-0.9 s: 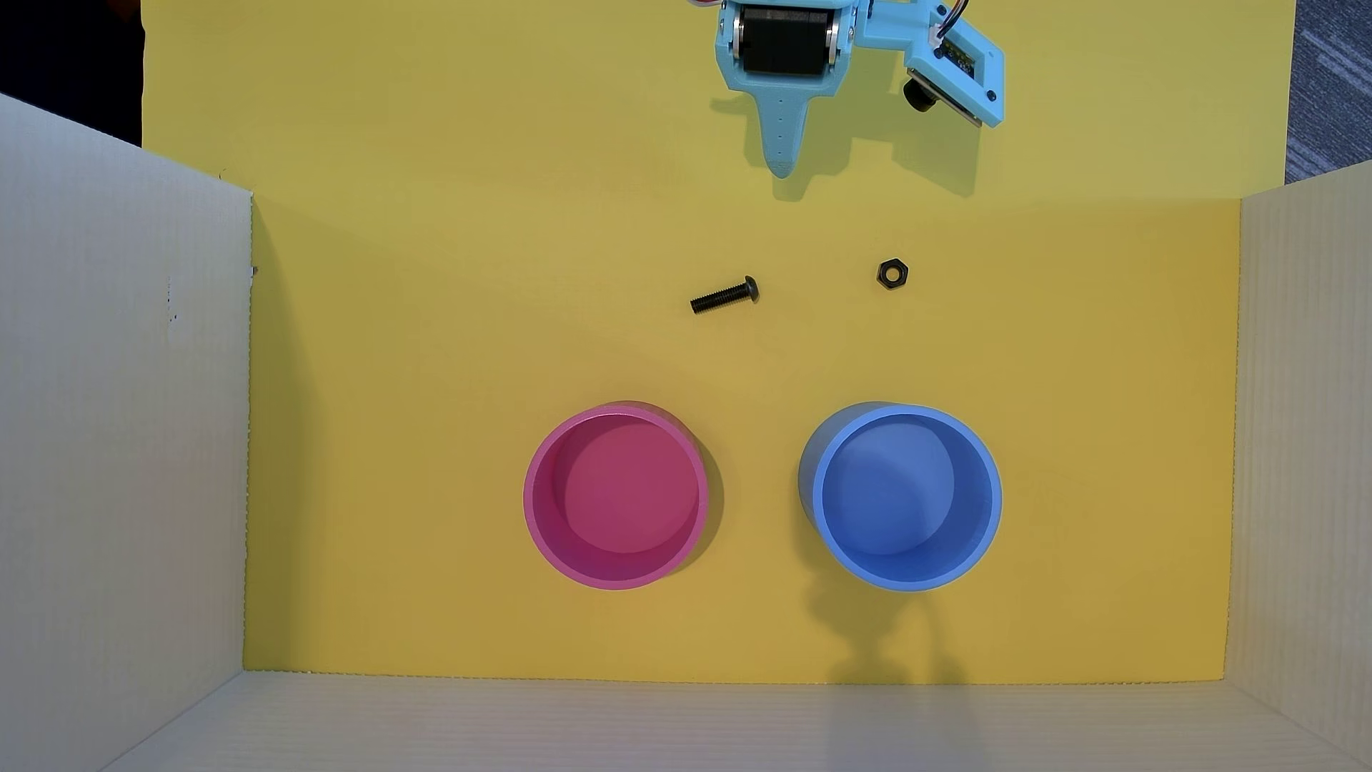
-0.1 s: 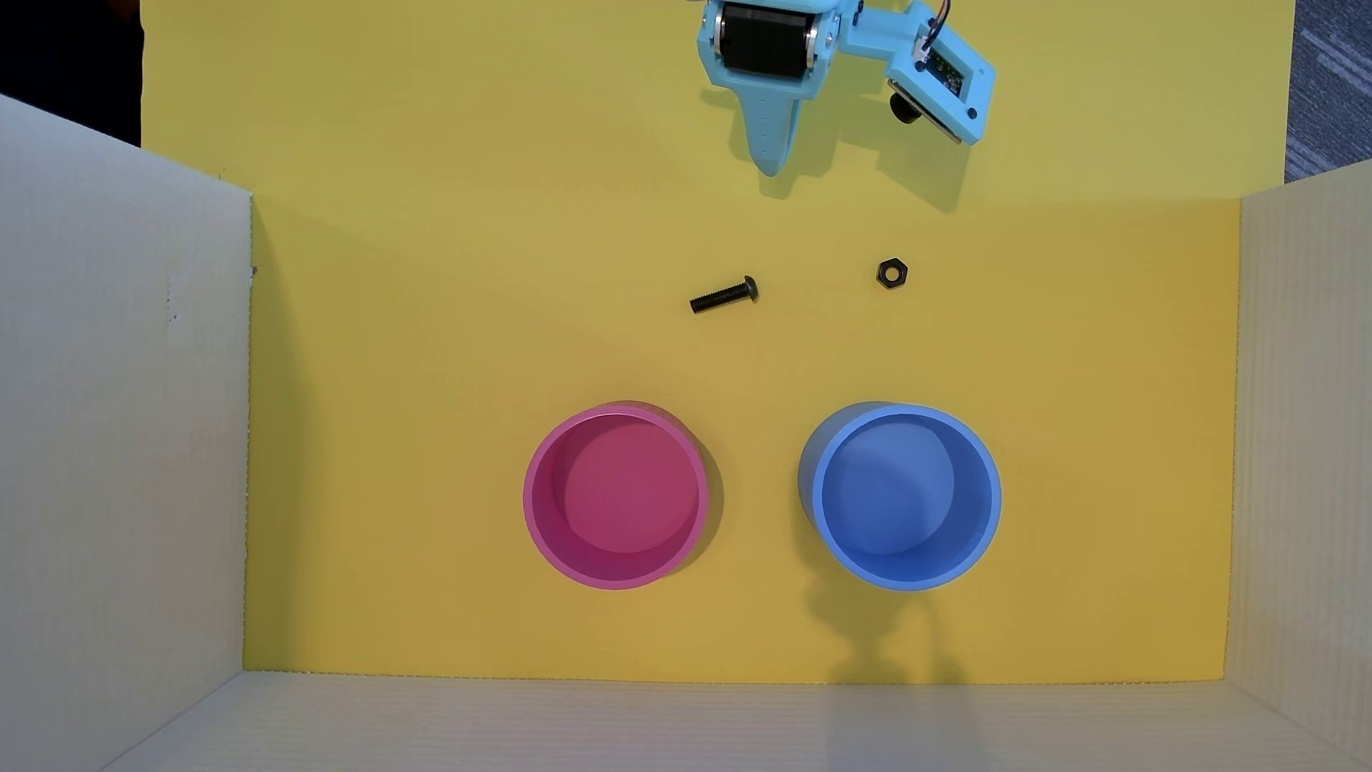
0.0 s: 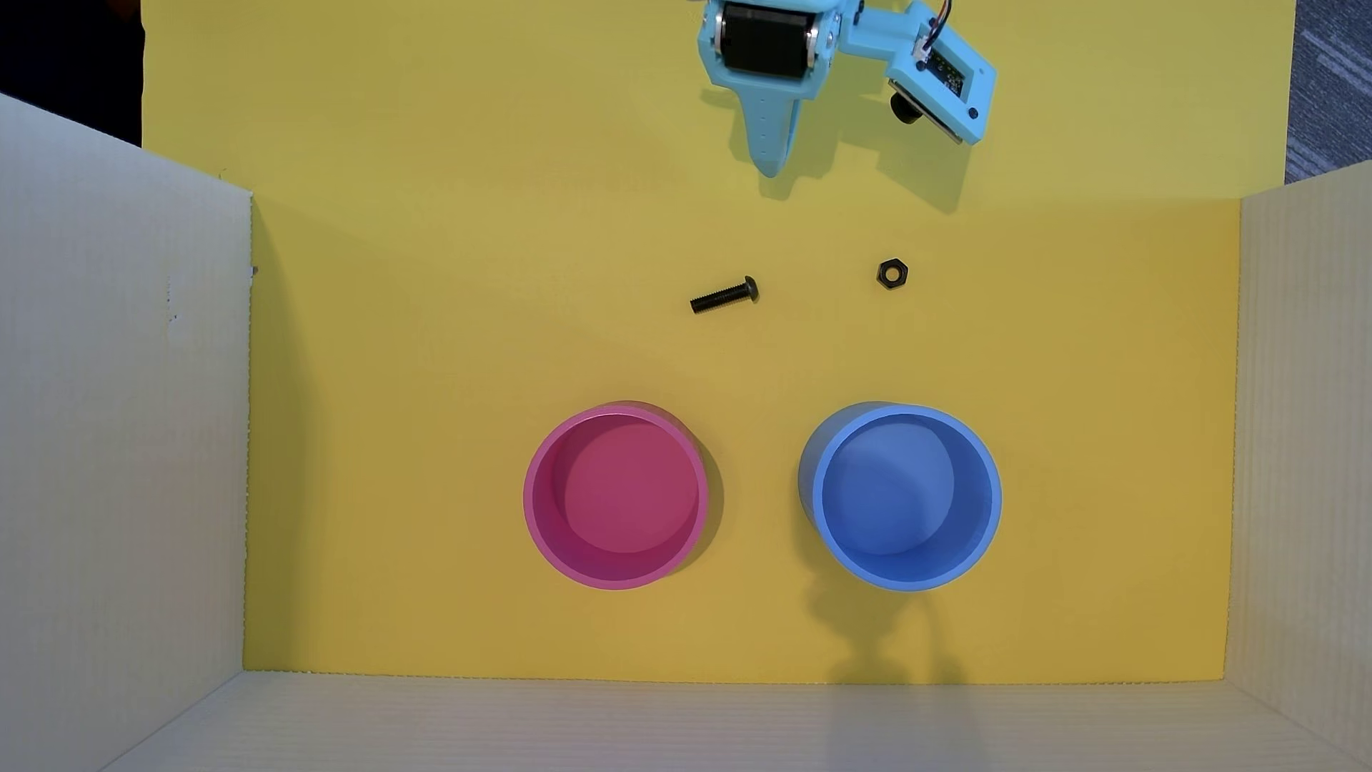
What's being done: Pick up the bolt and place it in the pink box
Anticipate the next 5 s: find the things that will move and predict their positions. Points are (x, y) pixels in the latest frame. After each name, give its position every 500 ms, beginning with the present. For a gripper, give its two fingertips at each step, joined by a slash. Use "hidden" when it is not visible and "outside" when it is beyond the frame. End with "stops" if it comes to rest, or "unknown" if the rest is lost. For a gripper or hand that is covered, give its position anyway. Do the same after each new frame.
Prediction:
black bolt: (727, 294) (727, 294) (727, 294) (727, 294) (727, 294) hidden hidden hidden hidden (660, 390) hidden
gripper: (765, 169)/(766, 168) (756, 139)/(756, 137) (749, 223)/(760, 188) (708, 231)/(719, 158) (716, 218)/(726, 142) (730, 230)/(735, 155) (733, 245)/(737, 174) (732, 257)/(732, 251) (731, 284)/(731, 278) (685, 342)/(687, 336) (658, 471)/(659, 464)

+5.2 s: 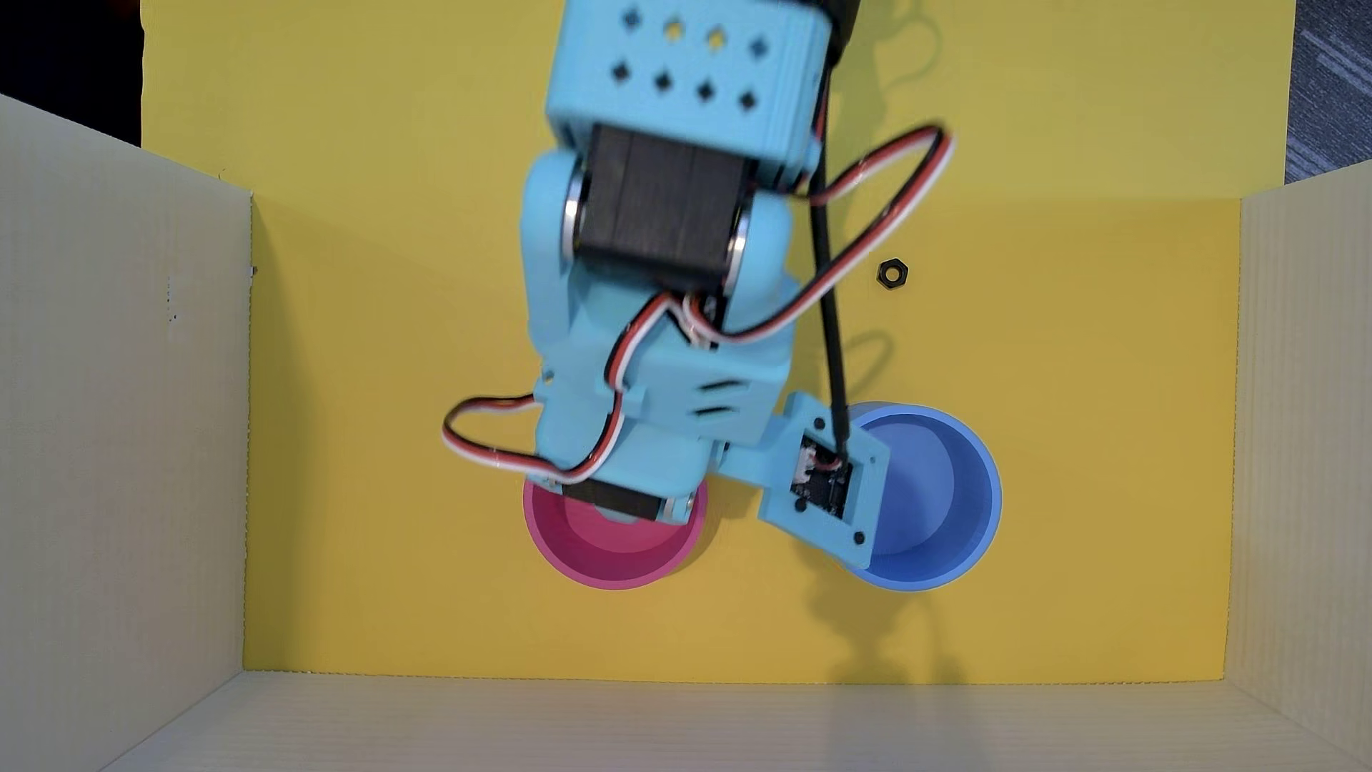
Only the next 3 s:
gripper: (655, 497)/(656, 490) (656, 493)/(665, 447) (720, 379)/(720, 377) (754, 279)/(754, 278) (828, 190)/(827, 189) (801, 180)/(802, 179) unknown

